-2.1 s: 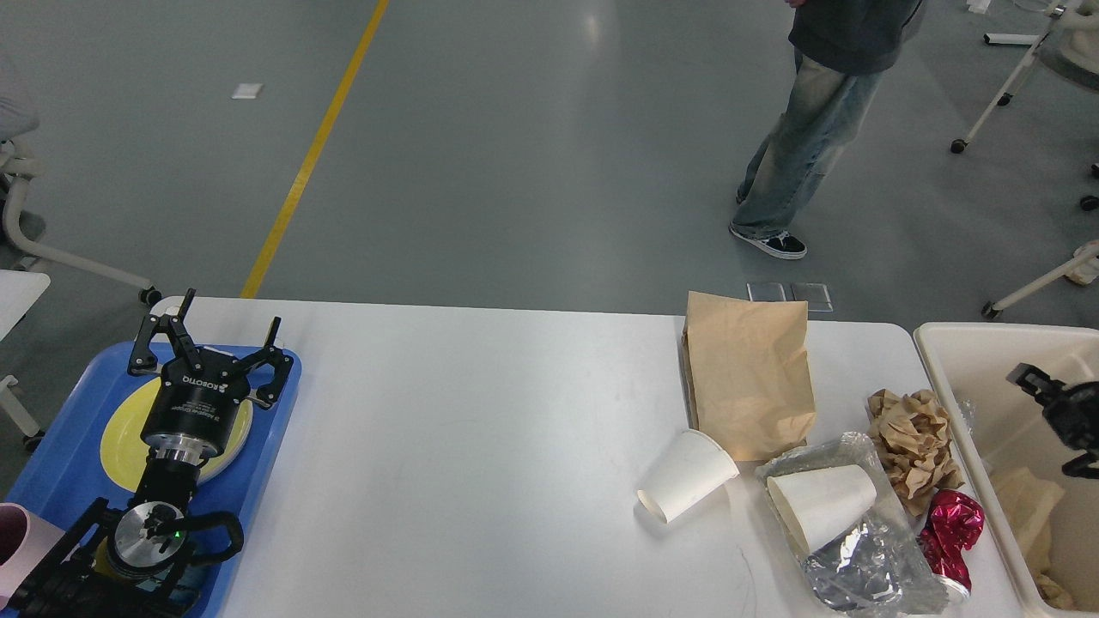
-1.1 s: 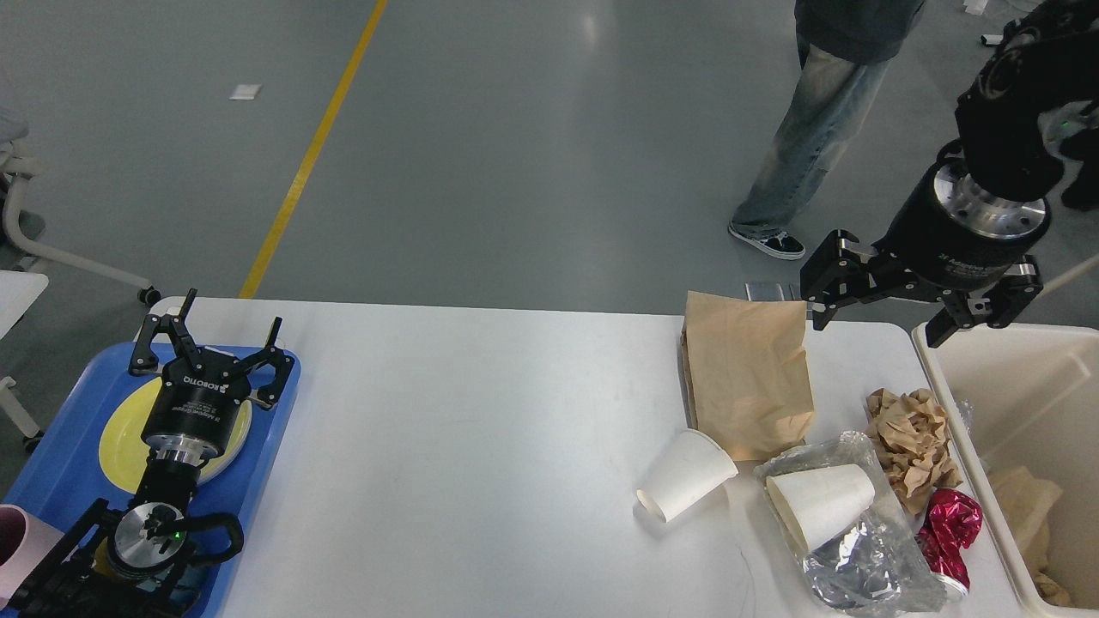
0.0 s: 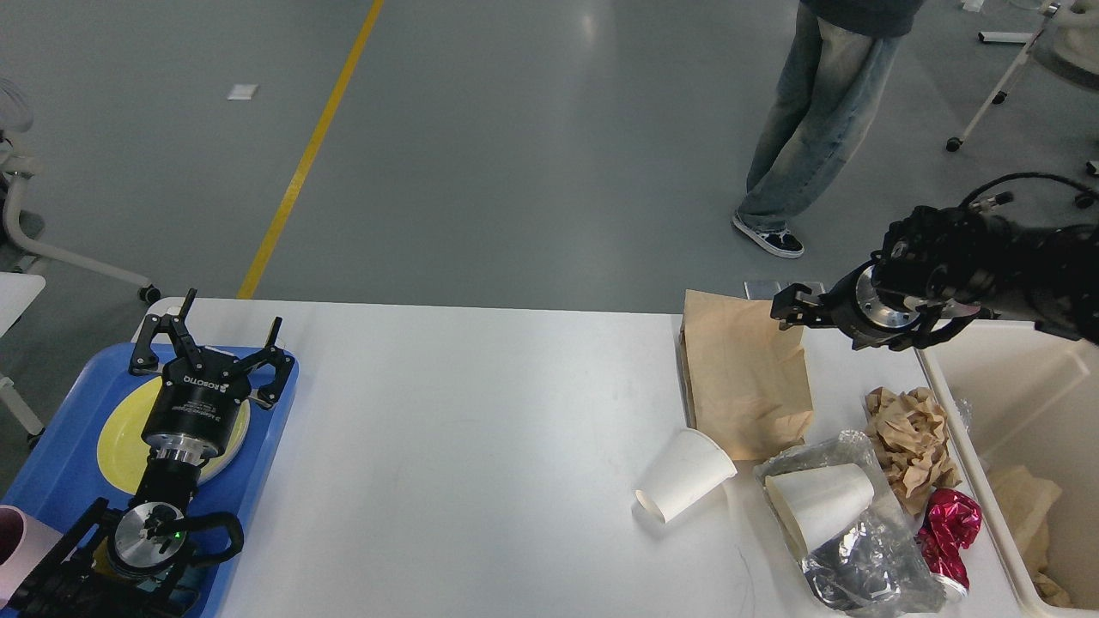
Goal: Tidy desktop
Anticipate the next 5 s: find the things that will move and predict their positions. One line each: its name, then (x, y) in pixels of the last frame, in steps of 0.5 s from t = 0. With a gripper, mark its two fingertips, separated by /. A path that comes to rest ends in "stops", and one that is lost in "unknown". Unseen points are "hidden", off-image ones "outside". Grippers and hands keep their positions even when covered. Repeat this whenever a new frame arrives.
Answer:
brown paper bag: (749, 374) (749, 374) (740, 379) (755, 383) (755, 357) (760, 298) (802, 297) (899, 284) (1067, 384) (1058, 512) (1054, 520)
robot's right gripper: (794, 319)/(862, 337) (765, 378)/(828, 385) (750, 402)/(774, 406) (784, 415)/(784, 415) (774, 394)/(774, 394) (786, 315)/(786, 315) (839, 313)/(839, 313) (934, 308)/(934, 308) outside outside (1097, 533)/(1097, 533)

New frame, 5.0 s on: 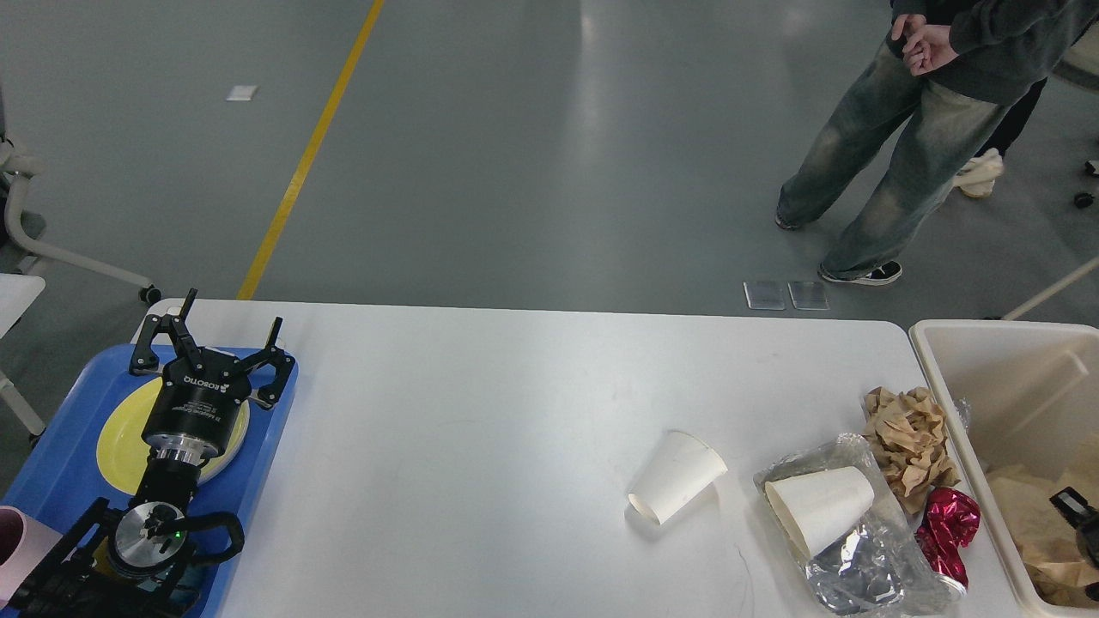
robot's right gripper: (1097, 534)/(1097, 534) (1068, 499)/outside (1070, 473)/outside (951, 309)/(1022, 343) (790, 231)/(874, 243) (715, 232)/(808, 245) (773, 255)/(865, 269) (740, 377)/(839, 376) (697, 402)/(785, 426) (676, 443)/(740, 485) (657, 453)/(715, 496)

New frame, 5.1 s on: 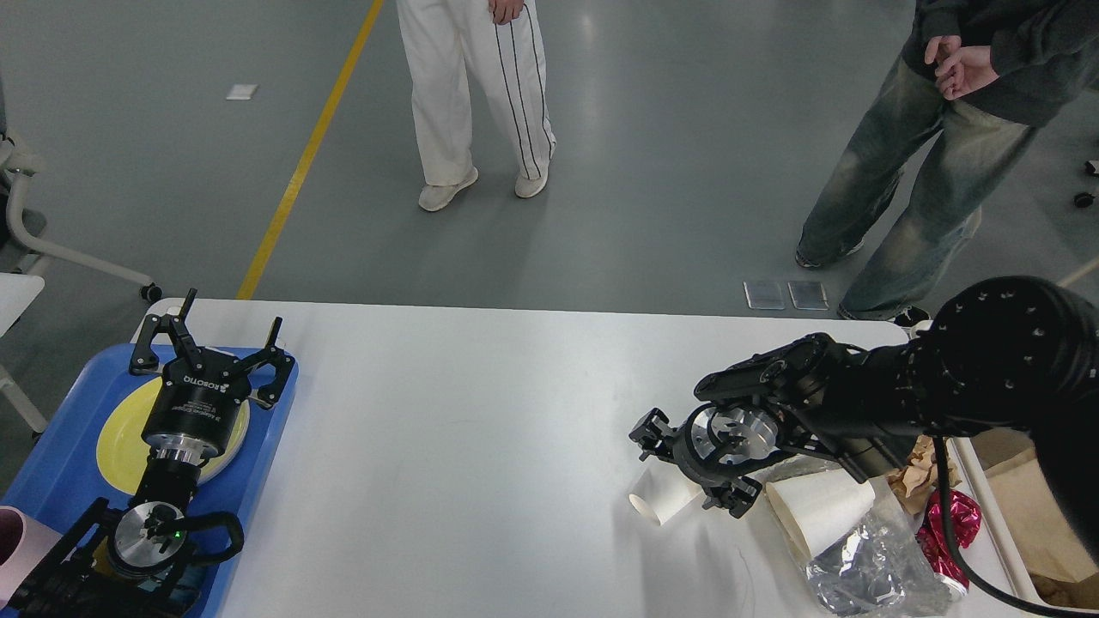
white paper cup: (680, 477) (680, 478) (687, 475) (702, 465) (819, 372) (880, 362) hidden hidden (1089, 499) (1077, 500) hidden
robot's right gripper: (649, 458)/(707, 500) (642, 467)/(696, 510) (663, 504)/(663, 504) (688, 477)/(688, 477) (805, 379)/(805, 379) (866, 367)/(866, 367) (1016, 349)/(1016, 349) outside (1081, 515)/(1081, 515) (1040, 488)/outside (1038, 498)/outside

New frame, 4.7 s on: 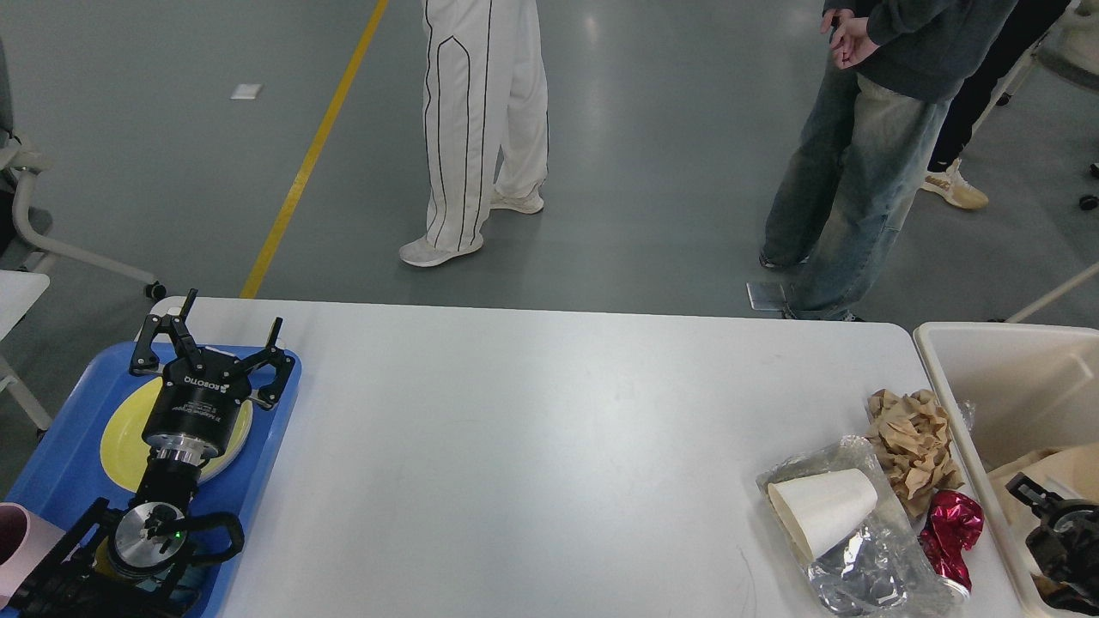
white paper cup: (821, 508) (821, 508) (821, 508) (821, 508) (821, 508) (821, 508) (821, 508) (821, 508) (821, 516) (783, 518) (776, 430)
crumpled foil tray: (853, 534) (853, 534) (853, 534) (853, 534) (853, 534) (853, 534) (853, 534) (853, 534) (849, 540) (809, 536) (806, 445)
robot's right gripper: (1036, 490)/outside (1038, 466)/outside (914, 312)/(991, 337) (837, 340)/(933, 349) (844, 381)/(940, 399) (879, 558)/(959, 612) (878, 586)/outside (883, 611)/outside outside outside (837, 510)/(837, 510)

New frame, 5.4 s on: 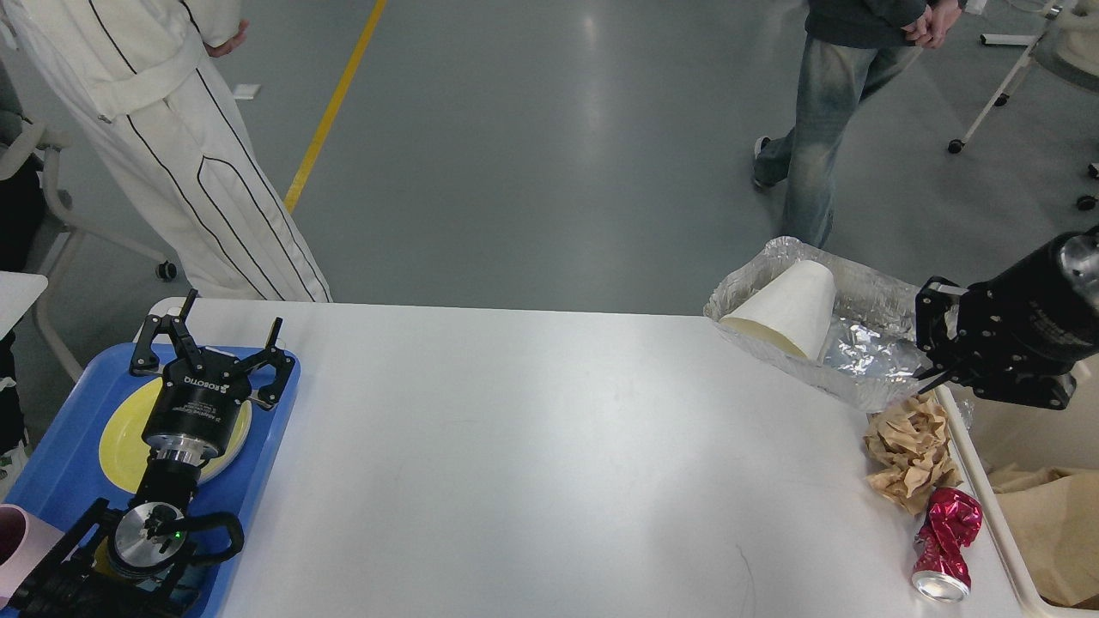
white paper cup: (786, 311) (987, 323) (1082, 377) (1070, 455) (1036, 499) (1035, 505) hidden hidden hidden hidden hidden
crumpled foil tray: (826, 324) (997, 318) (1076, 369) (1067, 463) (1053, 519) (1061, 529) (1072, 529) stops
robot's right gripper: (921, 384)/(921, 384) outside outside outside (1090, 560)/outside outside (995, 333)/(1080, 364) (821, 310)/(918, 313) (823, 394)/(920, 409) (889, 498)/(973, 521) (951, 528)/(1032, 554)

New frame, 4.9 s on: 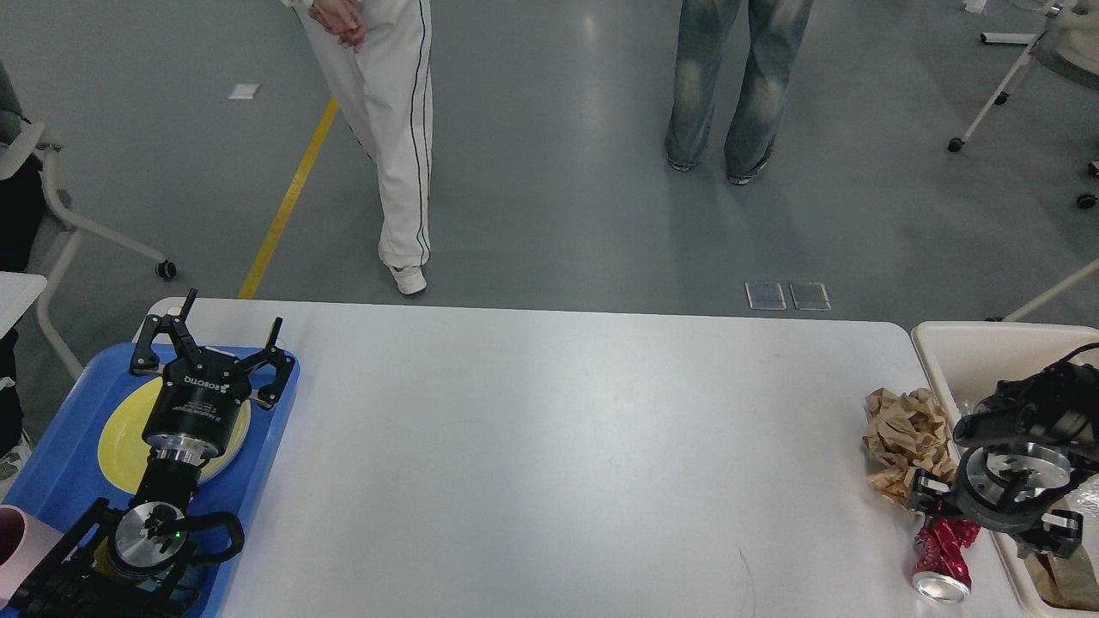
crushed red can: (948, 544) (957, 558) (963, 571) (959, 570) (949, 520) (937, 439) (926, 357) (1020, 393) (1090, 458) hidden hidden
robot's right gripper: (943, 528)/(1025, 554) (935, 541)/(1013, 571) (943, 574)/(999, 595) (970, 576)/(970, 576) (896, 521)/(896, 521) (853, 421)/(853, 421) (886, 337)/(886, 337) (1064, 371)/(1064, 371) outside outside outside

